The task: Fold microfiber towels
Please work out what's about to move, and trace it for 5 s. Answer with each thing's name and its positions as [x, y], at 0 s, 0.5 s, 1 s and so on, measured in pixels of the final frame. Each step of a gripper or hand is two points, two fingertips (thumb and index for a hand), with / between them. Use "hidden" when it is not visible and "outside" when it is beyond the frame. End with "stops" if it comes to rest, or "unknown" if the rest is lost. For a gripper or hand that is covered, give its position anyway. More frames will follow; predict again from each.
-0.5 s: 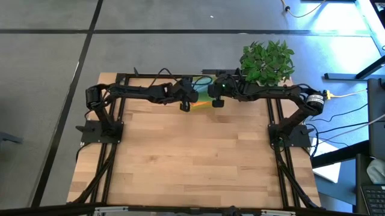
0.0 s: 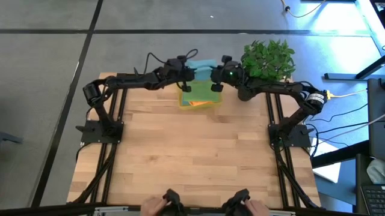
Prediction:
light blue microfiber towel: [202, 69] [202, 69] [202, 68] [200, 71] [201, 81] [201, 86] [201, 89] [200, 92] stops
hand on the left: [167, 200]/[160, 197] [167, 200]/[161, 197] [168, 199]/[161, 196] [167, 198]/[161, 196] outside outside outside outside [170, 209]/[167, 208] outside outside
hand on the right: [245, 201]/[252, 200] [245, 199]/[252, 198] [244, 197]/[251, 196] [240, 195]/[247, 195] [237, 209]/[245, 209] outside outside outside [232, 213]/[236, 213] outside outside
robot's left gripper: [195, 71]/[195, 71] [195, 74]/[195, 74] [196, 73]/[196, 73] [194, 69]/[194, 69] [195, 84]/[195, 84] [193, 99]/[193, 100] [192, 93]/[191, 98] [198, 87]/[198, 92] [198, 88]/[199, 93] [196, 91]/[196, 95] [197, 84]/[198, 88]
robot's right gripper: [214, 66]/[214, 65] [213, 70]/[213, 69] [213, 67]/[213, 67] [212, 67]/[212, 66] [210, 79]/[210, 78] [210, 94]/[210, 94] [211, 100]/[211, 92] [206, 100]/[205, 94] [207, 92]/[208, 88] [204, 94]/[204, 91] [205, 90]/[206, 86]

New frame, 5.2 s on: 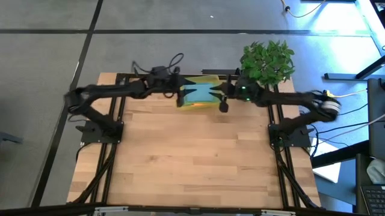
robot's left gripper: [196, 84]/[197, 89] [170, 104]/[170, 108] [151, 112]/[151, 115] [153, 115]/[153, 118] [153, 119]/[153, 122] stops
robot's right gripper: [208, 92]/[209, 88] [236, 105]/[237, 101] [245, 109]/[246, 105] [242, 112]/[242, 112] stops

